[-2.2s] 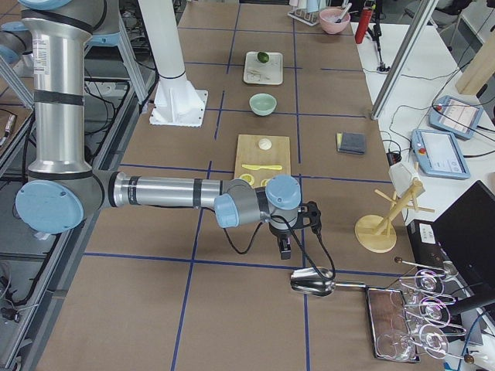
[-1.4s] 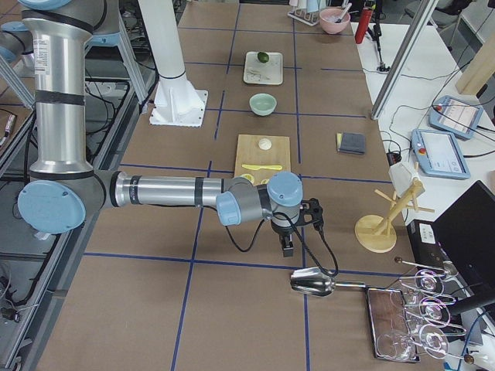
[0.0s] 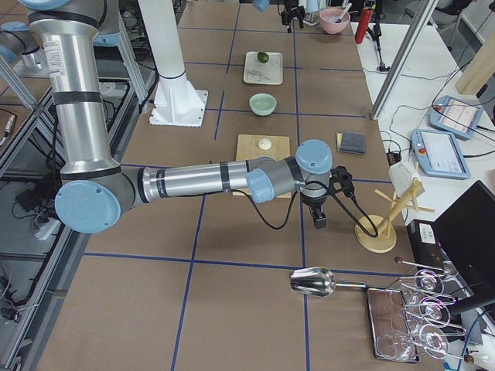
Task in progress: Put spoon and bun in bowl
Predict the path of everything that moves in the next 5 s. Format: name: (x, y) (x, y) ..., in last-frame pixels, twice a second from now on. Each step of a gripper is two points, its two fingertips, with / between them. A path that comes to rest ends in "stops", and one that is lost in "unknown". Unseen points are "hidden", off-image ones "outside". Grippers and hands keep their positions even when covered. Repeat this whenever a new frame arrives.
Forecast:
white spoon: (259, 73) (259, 73) (259, 73) (259, 73) (260, 75) (264, 79) (268, 83) (270, 91) (270, 101) stops
robot's left gripper: (301, 28)/(290, 32) (283, 55)/(273, 61) (271, 68)/(263, 74) (268, 72)/(262, 77) (266, 74)/(266, 74) (267, 74)/(267, 75) (277, 83)/(277, 84) (277, 93)/(277, 94) (272, 94)/(274, 99) (279, 73)/(275, 82) (305, 26)/(296, 35)
robot's right gripper: (309, 199)/(317, 224) (309, 200)/(317, 224) (308, 200)/(316, 225) (308, 201)/(316, 225) (308, 201)/(316, 225) (308, 201)/(316, 225) (308, 201)/(316, 225) (308, 200)/(316, 225) (309, 199)/(317, 223) (310, 191)/(319, 215) (308, 175)/(319, 196)

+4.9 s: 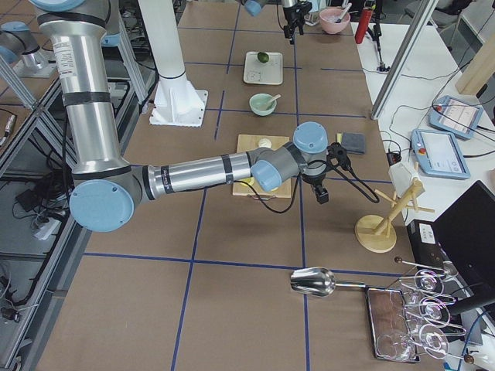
round white bun: (265, 144) (265, 144) (265, 144) (265, 144) (265, 144) (265, 144) (266, 130) (265, 120) (263, 114) (260, 108) (260, 107)
robot's left gripper: (300, 37)/(292, 45) (303, 1)/(295, 9) outside stops
robot's right gripper: (309, 178)/(320, 200) (300, 152)/(309, 171) (285, 133)/(292, 151) (270, 131)/(276, 145) (264, 135)/(268, 146) (263, 142)/(265, 148) (264, 136)/(265, 138) (265, 104)/(265, 106) (260, 100)/(260, 102) (259, 93)/(261, 102) (275, 92)/(278, 103)

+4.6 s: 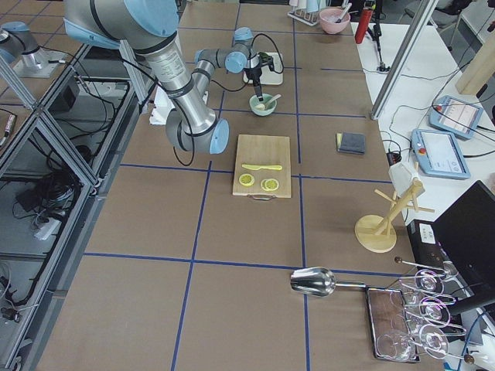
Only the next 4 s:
robot's right gripper: (260, 91)/(262, 101) (282, 96)/(287, 107) (312, 131)/(324, 145) (312, 190)/(327, 209) (296, 234)/(307, 259) (290, 241)/(300, 266) (283, 242)/(291, 268) stops

